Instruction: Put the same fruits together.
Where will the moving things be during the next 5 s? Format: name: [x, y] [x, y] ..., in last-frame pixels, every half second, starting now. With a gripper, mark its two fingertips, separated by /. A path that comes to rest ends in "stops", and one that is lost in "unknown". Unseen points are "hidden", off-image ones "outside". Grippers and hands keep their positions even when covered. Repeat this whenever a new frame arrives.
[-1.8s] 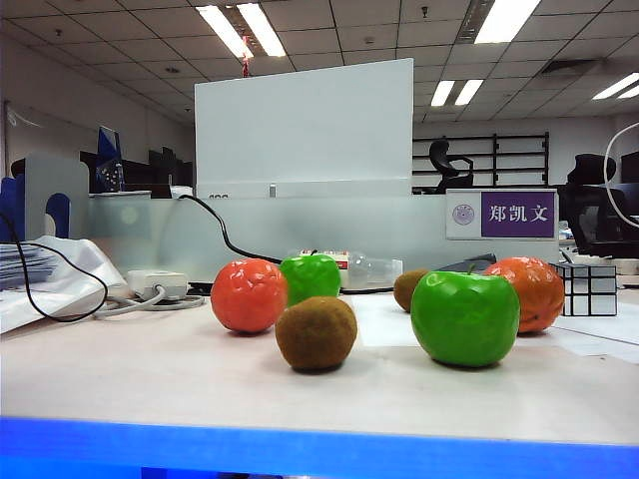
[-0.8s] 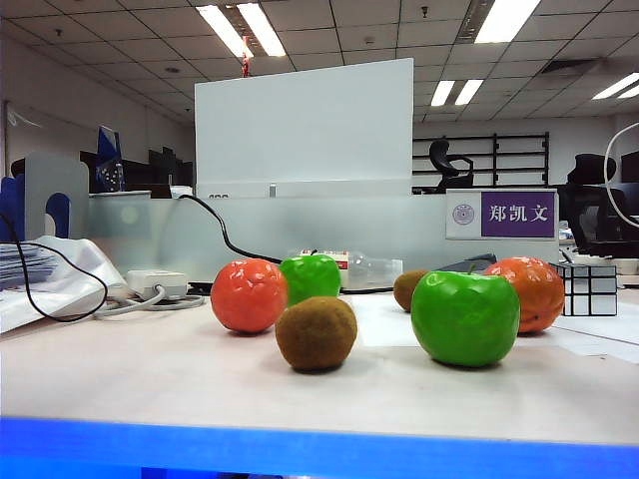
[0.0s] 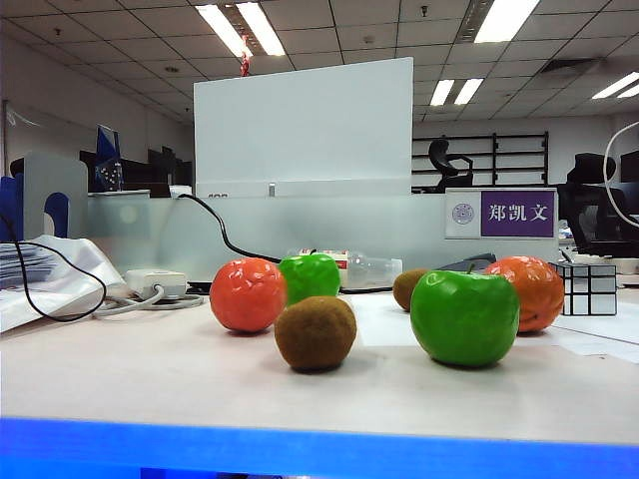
brown kiwi: [316, 333] [316, 333] [316, 333] [316, 333] [315, 332] [311, 308] [380, 213] [456, 217] [468, 273] [465, 284] [463, 285]
robot's left gripper: outside [8, 11]/outside [87, 94]/[103, 66] [86, 96]/[103, 74] [81, 101]/[100, 81] stops
robot's right gripper: outside [411, 51]/[415, 54] [289, 168]/[354, 190] [268, 237]/[332, 242] [269, 293]/[335, 279] [283, 334]/[335, 314] [334, 210]/[375, 201] [451, 205]/[488, 200] [448, 286]/[483, 281] [448, 286]/[483, 282] [440, 285]/[488, 278]

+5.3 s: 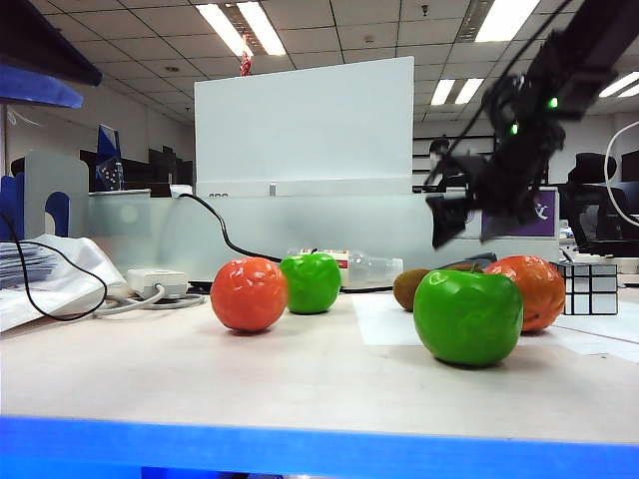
orange: [522, 294] [522, 294] [522, 294] [522, 294] [522, 294] [522, 294] [522, 294] [522, 294] [518, 292] [519, 291] [496, 236]
green apple: [467, 318] [467, 318] [467, 318] [467, 318] [467, 318] [467, 318] [467, 318] [466, 318] [453, 318] [439, 318] [439, 318]
robot's left gripper: [80, 103]/[99, 82] [81, 112]/[101, 93] [101, 103]/[118, 82] [264, 104]/[316, 80] [412, 145]/[471, 127] [487, 207]/[550, 209] [494, 229]/[556, 241] [494, 258]/[553, 278] [485, 269]/[542, 293] [488, 283]/[528, 301] [501, 255]/[541, 269]
robot's right gripper: [435, 248]/[481, 242] [430, 146]/[478, 147] [394, 66]/[443, 81] outside outside outside outside stops

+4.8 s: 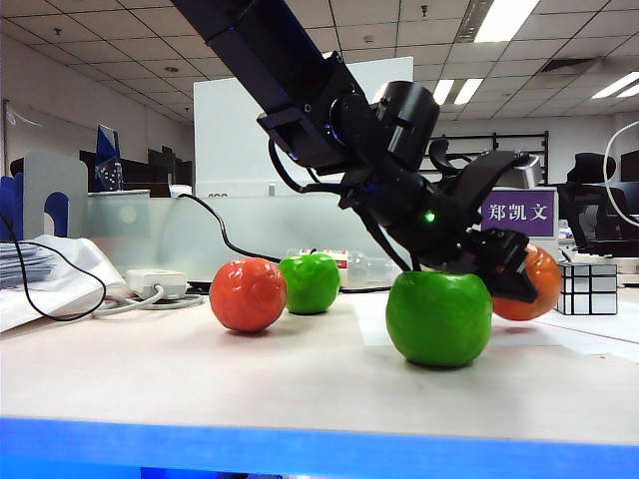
orange: [521, 282] [456, 161] [382, 46] [267, 4] [202, 24] [144, 155] [145, 257] [156, 289] [160, 295] [167, 295] [170, 296]
robot's left gripper: [491, 276]/[530, 294] [472, 174]/[510, 181] [352, 52]/[384, 48] outside [171, 40]/[205, 34] [97, 161]/[140, 159] [121, 270]/[163, 272] [130, 294]/[171, 295] [131, 303]/[172, 304] [131, 301]/[190, 299] [155, 250]/[207, 242]

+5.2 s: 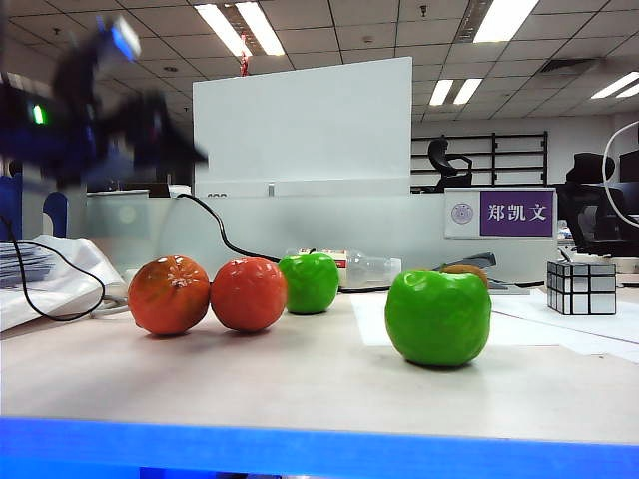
green apple: [310, 283] [310, 283] [310, 283] [310, 283] [311, 282] [315, 279] [316, 279] [320, 274] [328, 259] [343, 185] [385, 131]
robot's left gripper: [155, 171]/[207, 161] outside outside outside outside outside outside outside outside outside outside
robot's right gripper: outside [320, 91]/[377, 104] [270, 166]/[320, 175] [269, 230]/[320, 237] [270, 249]/[321, 253] [281, 269]/[334, 269] [283, 271]/[336, 270] [289, 272]/[332, 271] [300, 250]/[343, 250] [318, 170]/[360, 172] [356, 115]/[399, 119]

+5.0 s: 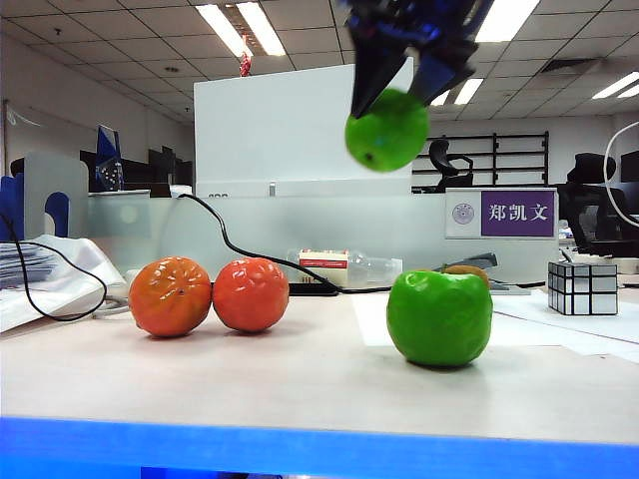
green apple: [386, 130] [493, 92] [523, 181] [517, 249] [500, 303] [495, 303] [495, 238] [514, 271] [505, 308] stops
robot's right gripper: [357, 114]/[400, 117] [455, 65]/[505, 70] [489, 168]/[547, 177] [474, 219]/[532, 224] [500, 256]/[501, 256] [492, 253]/[496, 254] [494, 190]/[498, 190] [506, 218]/[510, 218] [495, 255]/[499, 255] [467, 253]/[513, 256] [446, 239]/[518, 246]

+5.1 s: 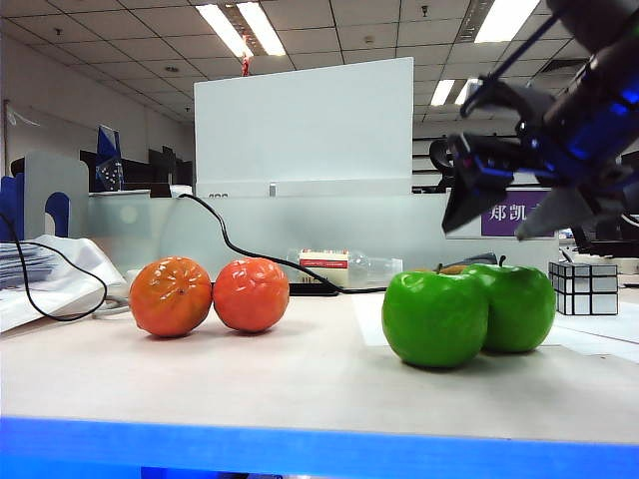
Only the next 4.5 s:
robot's right gripper: [443, 226]/[517, 234] outside/[541, 34] outside outside outside outside outside outside outside outside

